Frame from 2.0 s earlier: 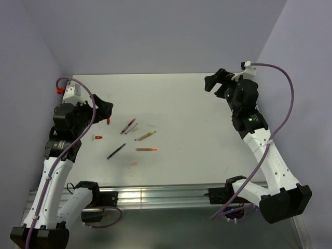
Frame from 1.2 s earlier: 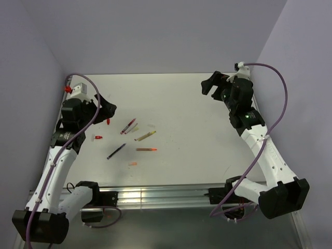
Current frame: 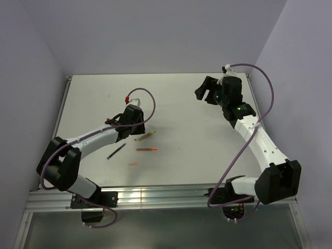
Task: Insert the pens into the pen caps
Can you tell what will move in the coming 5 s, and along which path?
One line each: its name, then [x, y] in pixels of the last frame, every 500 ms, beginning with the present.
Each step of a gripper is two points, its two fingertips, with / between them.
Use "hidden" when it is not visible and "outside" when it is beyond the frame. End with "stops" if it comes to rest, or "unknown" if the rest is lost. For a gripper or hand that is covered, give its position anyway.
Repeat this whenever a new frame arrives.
yellow highlighter pen: [146, 136] [146, 136] [146, 136] [146, 136] [147, 135] [148, 135] [148, 135] [149, 131] [153, 116] [158, 102] [162, 99]
thin pinkish white pen: [142, 136] [142, 136] [142, 136] [142, 135] hidden hidden hidden hidden [137, 130] stops
robot's left gripper: [138, 129]/[144, 129] [143, 130]/[149, 130] [146, 132]/[152, 132] [147, 132]/[152, 133] [148, 133]/[152, 134] [149, 132]/[151, 133] [149, 132]/[151, 132] [149, 129]/[150, 129] [152, 108]/[153, 108] [157, 93]/[158, 92] [160, 91]/[161, 91]
robot's right gripper: [196, 91]/[209, 95] [196, 92]/[208, 95] [196, 92]/[208, 95] [196, 93]/[208, 96] [196, 93]/[208, 96] [196, 93]/[208, 96] [195, 94]/[205, 96] [192, 96]/[199, 97] [177, 99]/[183, 99] [161, 106]/[165, 105] [155, 105]/[159, 105]

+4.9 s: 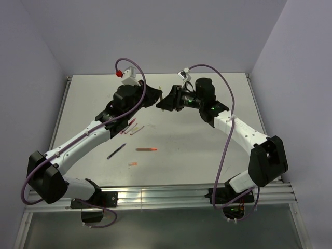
yellow highlighter pen: [161, 99] [164, 100] [164, 100] [169, 100] [173, 98] stops
robot's left gripper: [160, 91]/[161, 91] [163, 93]/[164, 92] [161, 93]/[164, 92] [142, 96]/[149, 94] [130, 115]/[135, 111] [132, 122]/[135, 118] [133, 126]/[136, 121] [133, 128]/[136, 123] [134, 128]/[137, 124] stops
robot's right gripper: [156, 106]/[159, 105] [155, 105]/[157, 105] [157, 105]/[158, 105] [161, 106]/[162, 106] [167, 103]/[167, 103] stops

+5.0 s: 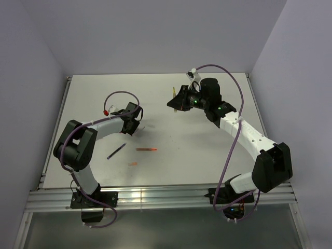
robot's left gripper: [132, 130]/[135, 126] [131, 130]/[135, 125] [131, 129]/[134, 124] [131, 128]/[134, 123] [131, 127]/[134, 122] stops

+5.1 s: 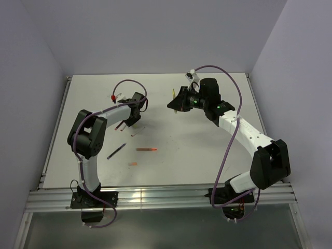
yellow highlighter pen: [175, 101] [175, 101] [175, 101] [171, 102] [166, 102] [161, 103] [159, 102] stops
translucent yellow pen cap: [134, 126] [134, 126] [134, 127] [141, 110] [148, 89] [150, 83] [152, 84] [154, 85] [154, 86] [155, 86] [156, 89]
robot's left gripper: [129, 125]/[133, 122] [131, 124]/[132, 124] [133, 125]/[134, 125] [139, 107]/[140, 106] [147, 84]/[148, 83] [148, 76]/[149, 76] [152, 77]/[153, 77] [153, 80]/[154, 80] [154, 80]/[154, 80] [154, 80]/[154, 80] [156, 82]/[156, 82]
robot's right gripper: [168, 106]/[169, 105] [168, 106]/[169, 106] [168, 106]/[168, 106] [166, 107]/[166, 107] [157, 107]/[157, 107] [151, 109]/[151, 109] [149, 109]/[150, 109] [149, 109]/[149, 109] stops

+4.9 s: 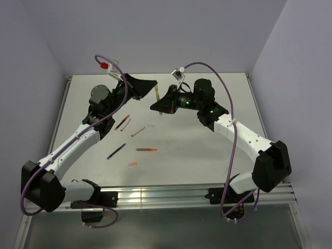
yellow highlighter pen: [159, 101] [158, 103] [160, 106] [161, 105] [162, 102] [164, 97] [167, 96] [167, 101] [164, 106] stops
translucent yellow pen cap: [156, 88] [156, 93] [156, 95] [157, 94] [158, 90] [160, 85] [164, 83] [165, 87] [161, 92] stops
robot's left gripper: [155, 81]/[156, 81] [155, 88]/[155, 88] [156, 91]/[156, 92] [156, 92]/[157, 93] [158, 88]/[159, 88] [161, 85]/[162, 86] [160, 99]/[166, 100] [141, 80]/[151, 84] [156, 89]/[162, 96] [162, 90]/[165, 95] [164, 92]/[166, 95]
robot's right gripper: [150, 107]/[151, 107] [150, 108]/[151, 108] [152, 111]/[152, 110] [153, 111]/[153, 110] [154, 106]/[155, 105] [157, 101]/[158, 101] [159, 87]/[160, 87] [158, 108]/[159, 107] [155, 112]/[155, 111] stops

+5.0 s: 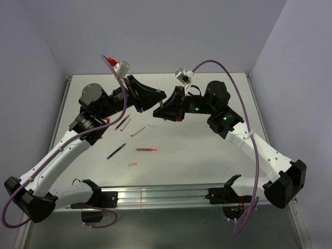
yellow highlighter pen: [162, 106] [160, 98] [158, 92] [159, 93] [165, 99] [161, 89] [163, 86] [170, 91] [176, 96] [182, 104] [185, 107]
translucent yellow pen cap: [159, 93] [156, 85] [153, 79] [154, 80] [157, 87] [153, 76] [156, 74] [165, 80] [174, 85] hidden hidden
robot's left gripper: [164, 93]/[165, 94] [162, 87]/[162, 88] [158, 75]/[159, 75] [158, 82]/[159, 83] [162, 88]/[162, 89] [159, 76]/[160, 76] [159, 73]/[159, 73] [153, 78]/[157, 78] [136, 72]/[142, 71] [129, 73]/[136, 71] [125, 72]/[132, 69]
robot's right gripper: [153, 113]/[153, 112] [153, 106]/[153, 105] [151, 93]/[152, 93] [151, 100]/[152, 100] [157, 105]/[157, 104] [153, 93]/[154, 92] [154, 90]/[155, 89] [157, 85]/[159, 85] [167, 98]/[168, 97] [182, 113]/[183, 113] [184, 116]/[185, 116]

